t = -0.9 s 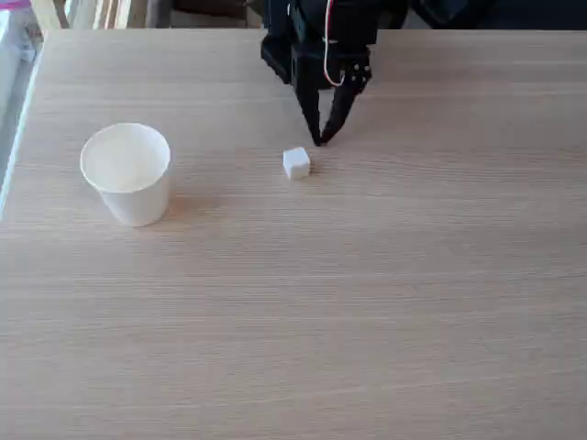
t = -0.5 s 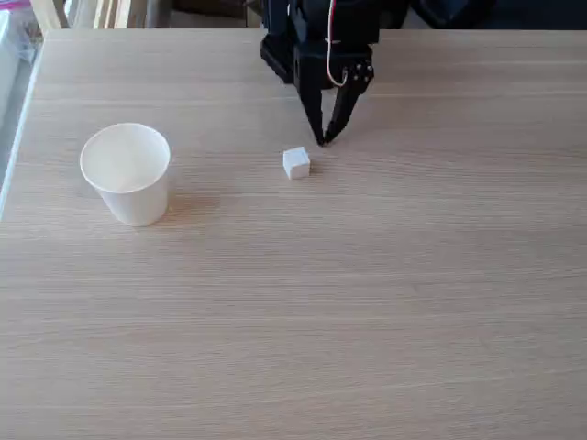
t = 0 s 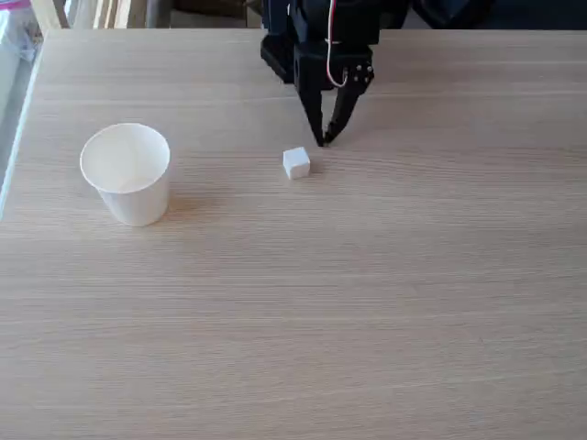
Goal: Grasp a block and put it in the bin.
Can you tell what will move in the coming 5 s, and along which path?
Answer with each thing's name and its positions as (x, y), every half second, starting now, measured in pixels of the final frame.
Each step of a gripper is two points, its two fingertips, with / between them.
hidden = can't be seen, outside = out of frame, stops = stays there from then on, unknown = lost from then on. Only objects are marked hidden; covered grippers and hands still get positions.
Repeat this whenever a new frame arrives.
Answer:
gripper: (323, 144)/(323, 144) (323, 145)/(323, 145) (320, 145)/(320, 145) (301, 132)/(301, 132) (298, 108)/(314, 109) (292, 137)/(324, 135) (283, 151)/(315, 149) (272, 159)/(305, 157) (282, 162)/(314, 157) (286, 164)/(318, 158) (290, 168)/(319, 163)

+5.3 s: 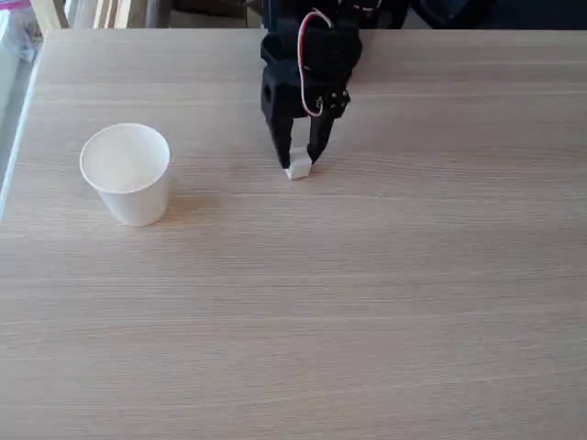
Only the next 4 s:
small white cube: (297, 163) (248, 156) (162, 135) (130, 146) (128, 177) stops
gripper: (289, 169)/(303, 167) (246, 162)/(262, 165) (145, 133)/(162, 143) (124, 136)/(149, 149) (118, 135)/(160, 158) (144, 125)/(144, 125) (315, 148)/(315, 148) (330, 151)/(330, 151) (325, 144)/(325, 144)

